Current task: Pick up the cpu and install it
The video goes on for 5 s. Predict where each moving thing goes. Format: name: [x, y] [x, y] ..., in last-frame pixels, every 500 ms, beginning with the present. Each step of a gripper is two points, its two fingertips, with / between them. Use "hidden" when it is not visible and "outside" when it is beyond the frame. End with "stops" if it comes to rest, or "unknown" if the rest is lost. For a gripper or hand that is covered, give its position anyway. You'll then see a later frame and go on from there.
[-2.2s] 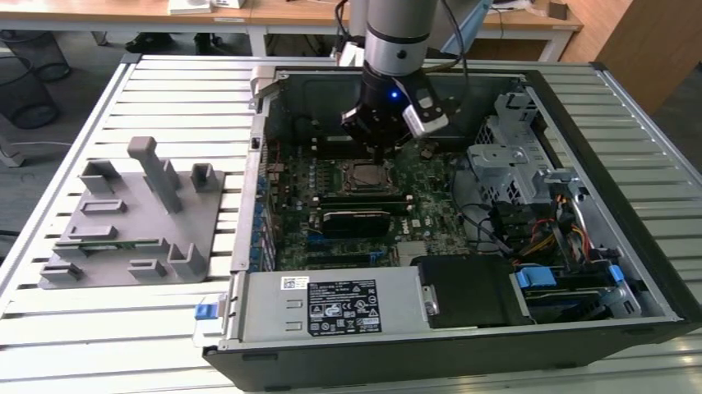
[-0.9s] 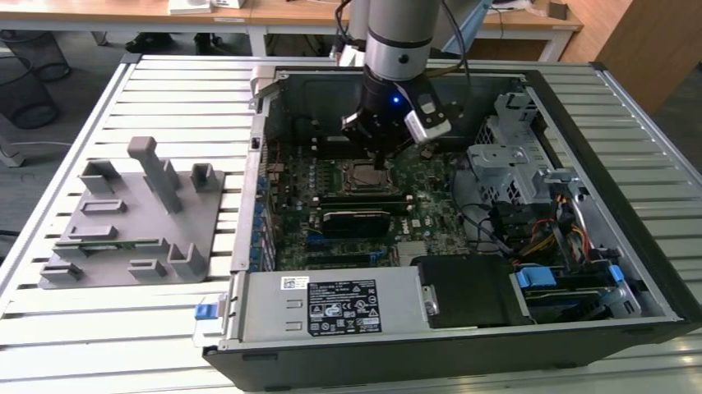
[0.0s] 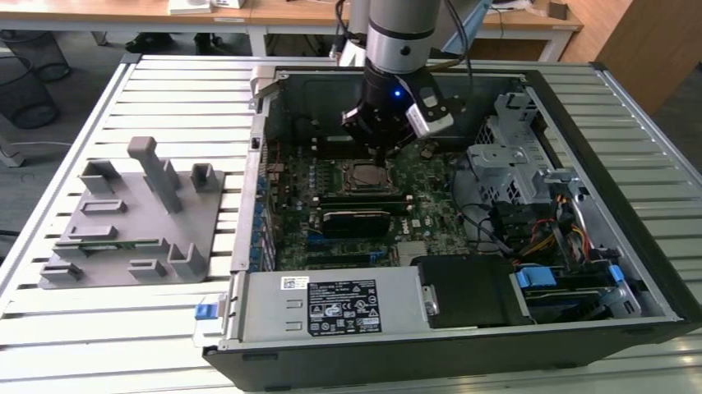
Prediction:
gripper: [377, 168]/[377, 168] [377, 168]/[377, 168] [378, 171]/[377, 171] [378, 171]/[378, 171] [378, 174]/[378, 174] [377, 179]/[377, 179] [375, 180]/[375, 180] [372, 185]/[372, 185] [364, 188]/[364, 188] [359, 190]/[358, 190] [358, 194]/[358, 194]

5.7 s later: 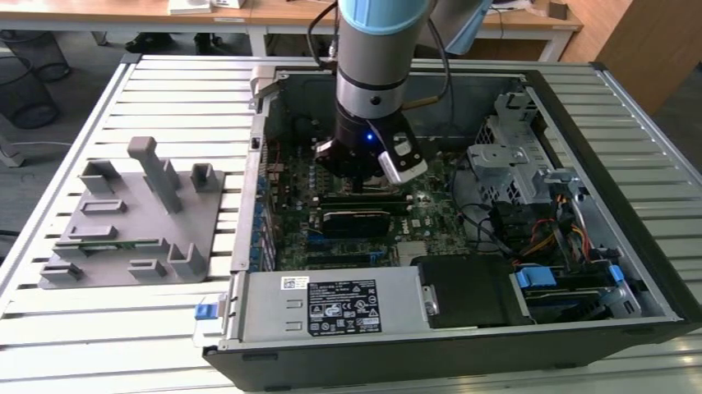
gripper: [355, 194]/[355, 194] [353, 195]/[353, 195] [352, 196]/[352, 196] [351, 197]/[351, 197] [350, 198]/[350, 198] [348, 199]/[348, 199] [345, 199]/[345, 199] stops

